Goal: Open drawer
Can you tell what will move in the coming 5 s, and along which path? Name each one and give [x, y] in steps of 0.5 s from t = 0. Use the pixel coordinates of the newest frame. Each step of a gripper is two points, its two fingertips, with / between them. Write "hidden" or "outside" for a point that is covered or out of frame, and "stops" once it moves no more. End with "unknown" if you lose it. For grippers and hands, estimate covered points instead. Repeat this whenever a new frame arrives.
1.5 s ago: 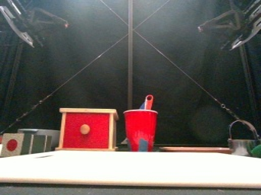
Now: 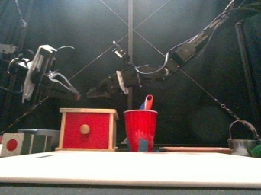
red drawer with wooden knob: [88, 131] [88, 131] [88, 131] [88, 131] [88, 131] [88, 131] [90, 131] [88, 130] [84, 129] stops
wooden drawer box: [89, 129] [89, 129] [89, 129] [89, 129] [89, 129] [89, 129] [92, 129] [94, 129] stops
left gripper: [79, 96]/[77, 99] [84, 103]/[77, 112] [89, 111]/[77, 125] [94, 118]/[79, 134] [95, 124]/[80, 138] [94, 129]/[86, 137] [96, 130]/[88, 139] [92, 130]/[83, 140] [87, 131]/[77, 141] [88, 130]/[77, 142] [78, 109]/[66, 126]
right gripper: [87, 94]/[88, 96] [87, 99]/[88, 101] [88, 104]/[89, 106] [88, 107]/[89, 108] [88, 107]/[89, 108] [87, 107]/[89, 108] [86, 106]/[87, 108] [84, 105]/[85, 107] stops

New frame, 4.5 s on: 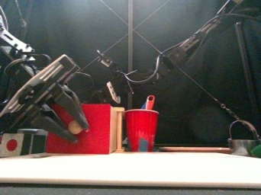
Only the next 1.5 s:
left gripper: [88, 130]/[77, 142] [78, 108]/[66, 126] [67, 86]/[54, 110] [62, 73]/[48, 100]

